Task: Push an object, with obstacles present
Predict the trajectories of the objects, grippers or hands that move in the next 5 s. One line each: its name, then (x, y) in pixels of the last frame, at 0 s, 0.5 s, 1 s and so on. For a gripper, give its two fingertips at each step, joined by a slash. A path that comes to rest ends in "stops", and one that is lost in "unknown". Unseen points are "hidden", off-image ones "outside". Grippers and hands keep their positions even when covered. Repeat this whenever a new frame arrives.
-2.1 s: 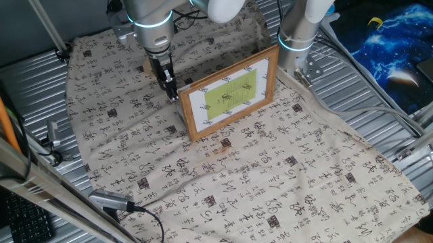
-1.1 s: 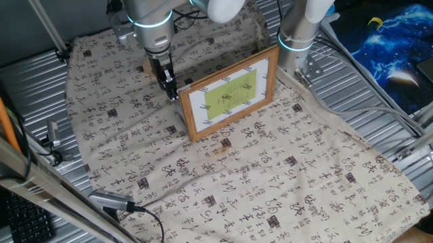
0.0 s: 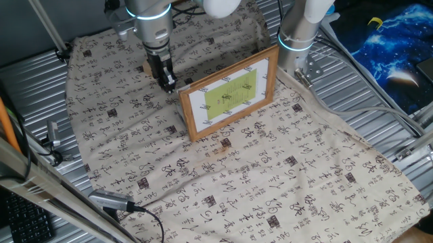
gripper: (169, 94)/(164, 87) (166, 90)/(166, 90) (166, 90)/(166, 90) (163, 81)/(163, 81) (161, 73)/(161, 73) (160, 68)/(160, 68) (159, 66)/(159, 66) stops

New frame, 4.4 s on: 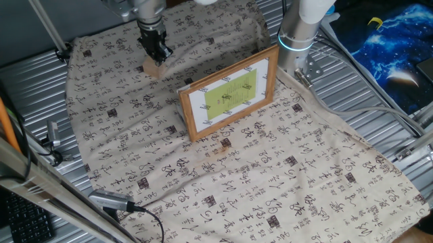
gripper: (158, 64)/(158, 64) (158, 64)/(158, 64) (159, 64)/(159, 64) (158, 64)/(158, 64) (158, 64)/(158, 64) (158, 64)/(158, 64) (157, 63)/(157, 63) (150, 47)/(150, 47) (155, 40)/(155, 40) (159, 44)/(159, 44) (160, 45)/(160, 45)

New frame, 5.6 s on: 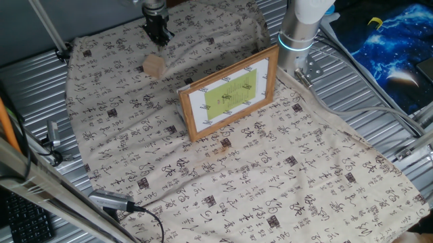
wooden cube: (154, 66) (154, 66) (154, 67) (151, 69) (145, 75) (140, 81) (137, 85) stops
gripper: (161, 50)/(161, 50) (161, 54)/(161, 54) (159, 57)/(159, 57) (155, 62)/(155, 62) (149, 69)/(149, 69) (144, 76)/(144, 76) stops

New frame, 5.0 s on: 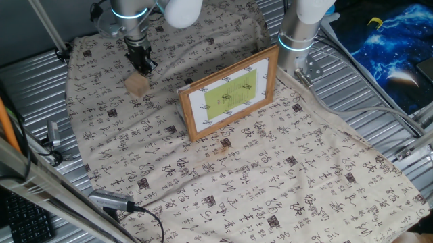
wooden cube: (137, 85) (137, 85) (137, 85) (137, 85) (136, 86) (133, 89) (130, 93) (127, 96) (125, 100) (125, 104) (124, 109)
gripper: (144, 77)/(144, 77) (144, 77)/(144, 77) (144, 77)/(144, 77) (144, 77)/(144, 77) (143, 77)/(143, 77) (137, 82)/(137, 82) (135, 83)/(135, 83) (129, 84)/(129, 84) (126, 88)/(126, 88) (121, 93)/(121, 93) (118, 99)/(118, 99)

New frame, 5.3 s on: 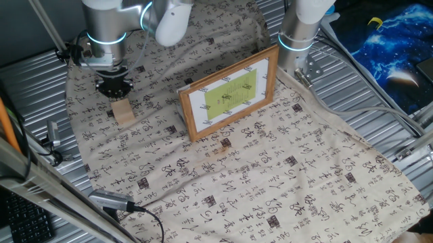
wooden cube: (123, 111) (124, 113) (125, 117) (126, 121) (128, 125) (128, 126) (128, 126) (128, 127) (128, 127) (129, 128) (130, 130)
gripper: (117, 101)/(117, 101) (117, 105)/(117, 105) (117, 109)/(117, 109) (116, 111)/(116, 111) (115, 112)/(115, 112) (115, 117)/(115, 117) (116, 121)/(116, 121) (120, 120)/(120, 120) (124, 117)/(124, 117) (127, 118)/(127, 118) (130, 122)/(130, 122)

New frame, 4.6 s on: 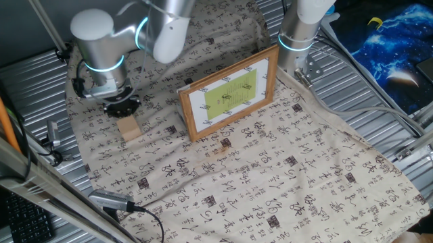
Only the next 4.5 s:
wooden cube: (129, 128) (131, 131) (131, 132) (132, 138) (134, 144) (135, 151) (135, 157) (136, 166) (136, 171) (137, 175)
gripper: (128, 120)/(128, 120) (130, 122)/(130, 122) (130, 123)/(130, 123) (132, 128)/(132, 128) (135, 135)/(135, 135) (137, 140)/(137, 140) (137, 147)/(137, 147) (139, 154)/(139, 154) (140, 160)/(140, 160) (143, 165)/(143, 165)

